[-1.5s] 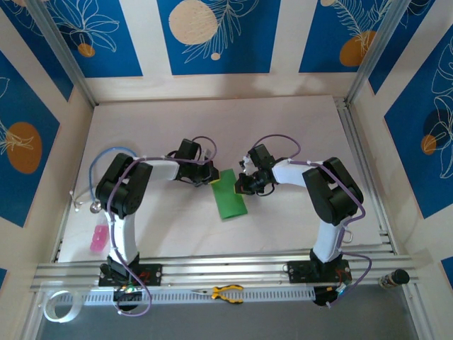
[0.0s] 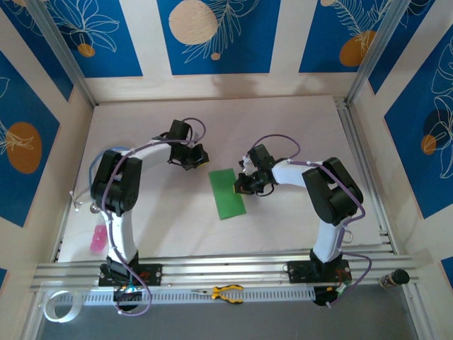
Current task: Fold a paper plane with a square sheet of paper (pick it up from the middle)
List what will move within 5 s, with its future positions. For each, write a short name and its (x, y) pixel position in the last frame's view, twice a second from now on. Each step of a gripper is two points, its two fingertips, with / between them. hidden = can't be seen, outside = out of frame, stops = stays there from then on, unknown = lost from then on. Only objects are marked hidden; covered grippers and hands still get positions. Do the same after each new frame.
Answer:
robot's left gripper: (207, 163)/(208, 162) (221, 181)/(222, 181) (217, 190)/(218, 190) (215, 186)/(216, 186) (218, 181)/(219, 181) (213, 175)/(215, 174) (207, 169)/(209, 168) (217, 172)/(219, 170) (217, 198)/(220, 196) (215, 197)/(218, 196) (222, 202)/(224, 201)

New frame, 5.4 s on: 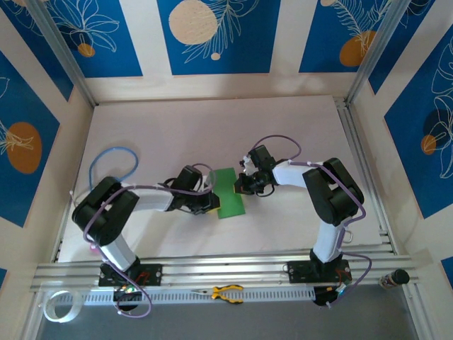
robot's left gripper: (218, 207)/(221, 206) (226, 208)/(229, 207) (221, 219)/(223, 218) (216, 201)/(219, 200) (223, 182)/(226, 181) (219, 183)/(221, 182) stops
robot's right gripper: (237, 192)/(238, 192) (237, 192)/(238, 192) (237, 192)/(238, 192) (239, 193)/(239, 193) (254, 186)/(259, 188) (246, 202)/(252, 205) (245, 210)/(252, 214) (244, 212)/(251, 216) (246, 211)/(252, 215) (247, 215)/(254, 218) (246, 210)/(252, 214)

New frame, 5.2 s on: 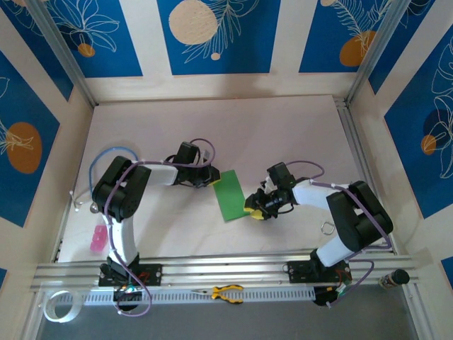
robot's right gripper: (245, 210)/(252, 214) (244, 213)/(250, 218) (240, 211)/(247, 218) (239, 208)/(245, 214) (240, 206)/(247, 212) (241, 201)/(248, 207) (237, 192)/(244, 197) (238, 189)/(245, 195) (240, 191)/(244, 195) (240, 195)/(241, 196) (239, 199)/(239, 199)

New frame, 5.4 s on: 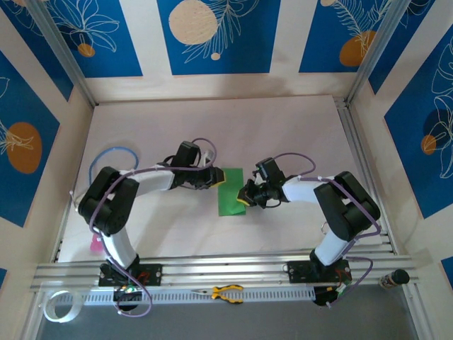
robot's left gripper: (222, 182)/(226, 180) (225, 195)/(228, 194) (223, 198)/(226, 197) (224, 197)/(227, 195) (224, 204)/(225, 203) (223, 208)/(225, 208) (224, 205)/(227, 204) (224, 195)/(233, 199) (230, 206)/(238, 217) (231, 201)/(237, 208) (233, 204)/(234, 204)

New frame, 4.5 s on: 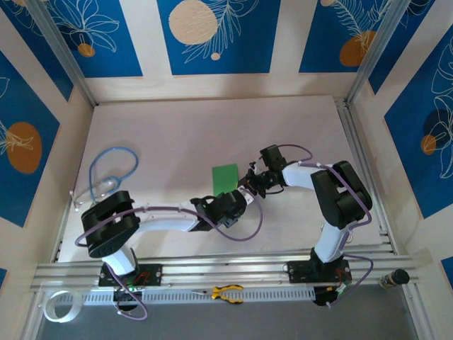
green folded paper: (226, 189) (227, 189) (228, 189) (229, 190) (230, 190) (232, 191) (233, 192) stops
robot's left gripper: (231, 201)/(237, 208) (233, 204)/(234, 204) (234, 203)/(234, 204) (235, 204)/(236, 204) (235, 201)/(235, 202) (236, 202)/(236, 202) (239, 199)/(240, 199) (240, 198)/(240, 198) (240, 198)/(240, 198) (235, 197)/(235, 198) (231, 198)/(231, 198)
robot's right gripper: (236, 191)/(237, 192) (237, 192)/(237, 192) (237, 192)/(238, 193) (239, 192)/(242, 195) (244, 189)/(250, 195) (254, 187)/(261, 191) (255, 193)/(259, 194) (247, 208)/(247, 208) (244, 206)/(244, 206) (247, 205)/(247, 206) (248, 205)/(248, 205)

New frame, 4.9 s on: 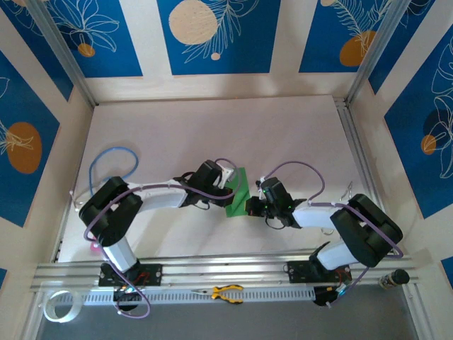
robot's right gripper: (248, 205)/(248, 205) (248, 205)/(248, 205) (248, 205)/(248, 205) (248, 205)/(249, 205) (249, 205)/(249, 205) (249, 205)/(249, 205) (249, 205)/(249, 205) (251, 201)/(252, 201) (242, 191)/(242, 191) (238, 193)/(238, 193) (241, 197)/(241, 197)

